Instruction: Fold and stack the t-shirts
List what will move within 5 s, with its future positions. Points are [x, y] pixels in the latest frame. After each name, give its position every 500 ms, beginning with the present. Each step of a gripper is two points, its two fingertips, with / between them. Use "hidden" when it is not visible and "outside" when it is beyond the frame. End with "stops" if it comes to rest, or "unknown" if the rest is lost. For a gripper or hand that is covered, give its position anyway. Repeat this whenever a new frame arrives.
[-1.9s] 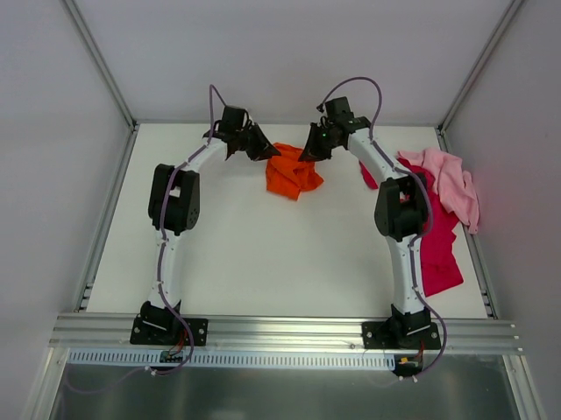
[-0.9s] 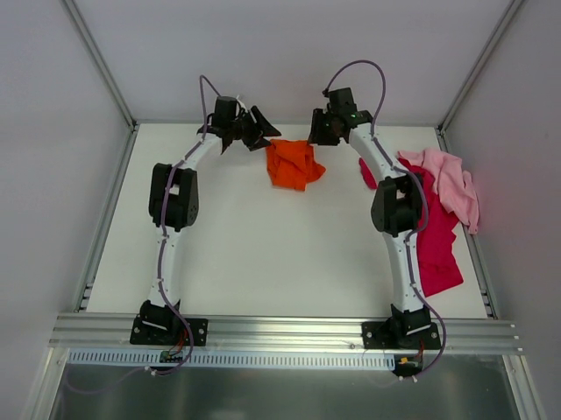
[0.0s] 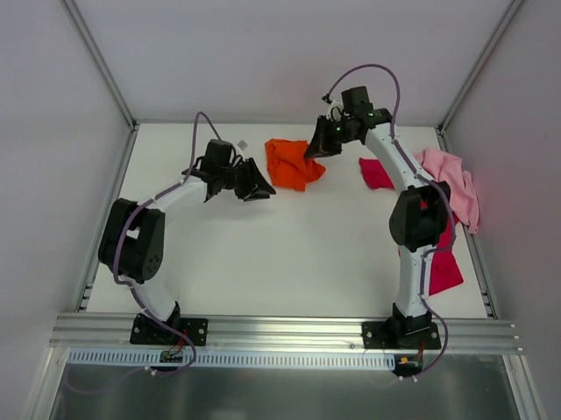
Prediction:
robot's left gripper: [269, 194]/[274, 191] [259, 189]/[265, 185] [252, 206]/[258, 202] [251, 208]/[257, 204] [287, 174]/[293, 169] [296, 160]/[302, 155] [291, 169]/[297, 163] [290, 207]/[296, 202] [285, 226]/[290, 223] [274, 171]/[286, 166] [262, 180]/[280, 173]
robot's right gripper: [304, 157]/[305, 157] [288, 176]/[288, 176] [290, 160]/[290, 160] [316, 149]/[316, 149] [336, 145]/[336, 145] [367, 155]/[367, 155] [377, 162]/[377, 162] [375, 161]/[375, 161] [368, 164]/[368, 164] [358, 178]/[358, 178] [360, 177]/[360, 177]

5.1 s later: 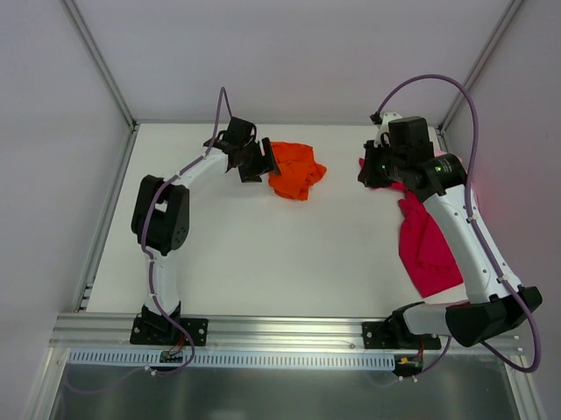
orange t-shirt: [294, 170] [294, 170] [298, 179] [301, 189] [300, 197] [295, 212] [294, 211] [289, 205] stops
robot's left gripper: [262, 180]/[280, 173] [268, 182]/[285, 174] [284, 182]/[285, 182] [300, 220]/[301, 219] [297, 219]/[298, 219] [285, 224]/[286, 223] [303, 195]/[304, 194] [275, 191]/[297, 179] [273, 180]/[297, 169] [272, 183]/[296, 173] [280, 187]/[301, 176]

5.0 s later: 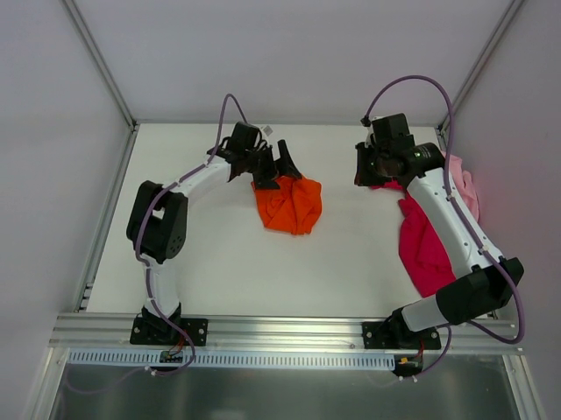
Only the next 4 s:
orange t-shirt: [288, 203] [288, 203] [288, 204] [287, 206] [283, 205] [280, 208] stops
robot's left gripper: [280, 187]/[301, 176] [280, 184]/[302, 177] [283, 188]/[297, 185] [289, 188]/[290, 188] [280, 184]/[281, 183] [266, 193]/[267, 193] [258, 202]/[261, 201] [256, 180]/[280, 167] [254, 199]/[277, 186]
robot's right gripper: [356, 181]/[359, 181] [355, 182]/[357, 182] [355, 183]/[357, 183] [355, 185]/[357, 185] [350, 191]/[352, 191] [349, 192]/[351, 192] [349, 194]/[351, 194] [355, 200]/[358, 200] [355, 198]/[358, 198]

